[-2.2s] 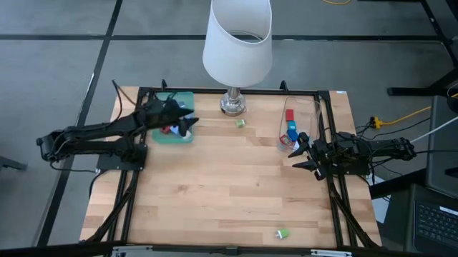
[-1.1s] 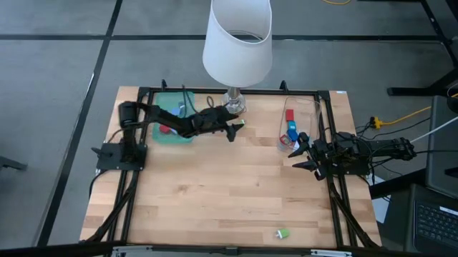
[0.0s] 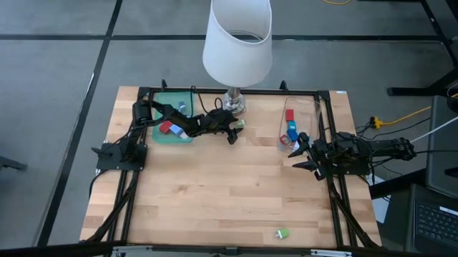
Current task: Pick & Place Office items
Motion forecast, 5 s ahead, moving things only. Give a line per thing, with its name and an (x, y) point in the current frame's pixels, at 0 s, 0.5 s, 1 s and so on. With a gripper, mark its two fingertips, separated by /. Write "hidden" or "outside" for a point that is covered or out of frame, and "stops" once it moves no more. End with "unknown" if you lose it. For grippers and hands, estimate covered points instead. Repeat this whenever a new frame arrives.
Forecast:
green and white charger plug: (240, 124) (240, 124) (243, 125) (243, 125) (248, 131) (227, 139) (199, 130) (175, 128) (170, 127) (169, 133) (169, 133)
robot's left gripper: (239, 120)/(244, 128) (237, 119)/(242, 127) (243, 121)/(248, 129) (242, 124)/(245, 127) (252, 131)/(254, 135) (230, 139)/(232, 144) (199, 130)/(201, 135) (176, 129)/(179, 132) (173, 122)/(181, 128) (188, 103)/(190, 105) (191, 106)/(191, 108)
robot's right gripper: (292, 166)/(288, 157) (292, 166)/(288, 157) (292, 166)/(288, 157) (292, 166)/(288, 157) (292, 166)/(288, 157) (292, 166)/(288, 157) (292, 166)/(288, 157) (290, 162)/(287, 152) (290, 155)/(288, 146) (313, 120)/(309, 115) (294, 127)/(290, 122)

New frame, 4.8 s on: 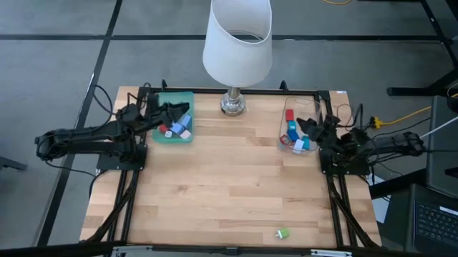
robot's left gripper: (189, 104)/(190, 106) (193, 109)/(194, 111) (196, 116)/(195, 120) (201, 131)/(199, 135) (201, 134)/(200, 140) (201, 135)/(200, 140) (201, 134)/(200, 139) (201, 132)/(201, 136) stops
robot's right gripper: (300, 122)/(297, 119) (257, 141)/(256, 133) (225, 151)/(228, 143) (226, 194)/(227, 189) (262, 227)/(262, 218) (281, 242)/(281, 230) (285, 247)/(284, 232) (283, 245)/(281, 230) (281, 240)/(279, 225) (286, 241)/(283, 226) (282, 233)/(280, 219)

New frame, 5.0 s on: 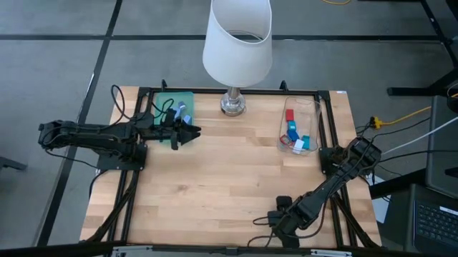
robot's left gripper: (201, 129)/(201, 134) (202, 130)/(202, 135) (203, 132)/(203, 137) (203, 136)/(203, 142) (203, 137)/(202, 143) (203, 140)/(202, 147) (202, 144)/(201, 149) (202, 144)/(201, 149) (202, 145)/(201, 150) (202, 145)/(201, 150) (202, 131)/(200, 136)
robot's right gripper: (282, 233)/(280, 219) (270, 217)/(272, 208) (243, 193)/(243, 193) (213, 170)/(215, 167) (251, 201)/(258, 190) (272, 240)/(284, 231) (268, 242)/(281, 234) (269, 241)/(280, 233) (271, 238)/(283, 230) (273, 236)/(282, 229) (270, 231)/(275, 226)

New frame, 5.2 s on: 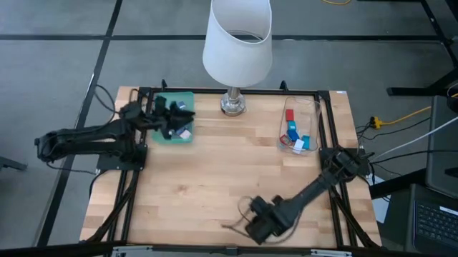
green and white charger plug: hidden (204, 175) (198, 122) (175, 128) (174, 124) (173, 125) (169, 128) stops
robot's left gripper: (196, 115)/(195, 120) (173, 92)/(173, 97) (164, 88)/(164, 92) (166, 89)/(166, 93) (166, 90)/(167, 93) (167, 91)/(167, 94) (168, 94)/(169, 98) (170, 102)/(168, 106) (150, 100)/(148, 105) (128, 113)/(127, 119) (101, 132)/(98, 138)
robot's right gripper: (260, 222)/(265, 217) (203, 181)/(207, 177) (195, 132)/(199, 129) (170, 133)/(174, 130) (173, 129)/(178, 127) (169, 122)/(180, 121) (160, 132)/(162, 130) (164, 152)/(164, 152) (191, 132)/(191, 132) (216, 142)/(216, 142) (252, 147)/(252, 146)

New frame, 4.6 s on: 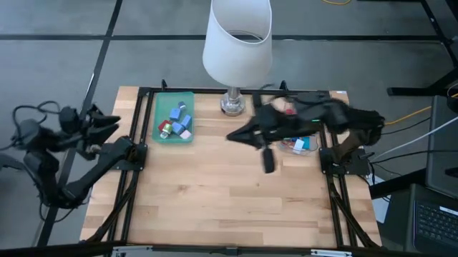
robot's left gripper: (122, 117)/(120, 124) (101, 135)/(98, 143) (98, 145)/(94, 153) (122, 144)/(119, 151) (137, 141)/(133, 148) (155, 134)/(151, 140) (173, 125)/(171, 129) (171, 108)/(174, 111) (168, 106)/(172, 110) stops
robot's right gripper: (225, 139)/(225, 138) (249, 147)/(248, 146) (260, 159)/(260, 157) (262, 189)/(261, 184) (287, 169)/(286, 166) (302, 159)/(300, 157) (298, 166)/(296, 164) (288, 164)/(287, 162) (291, 182)/(289, 180) (293, 185)/(291, 183) (295, 186)/(294, 184)

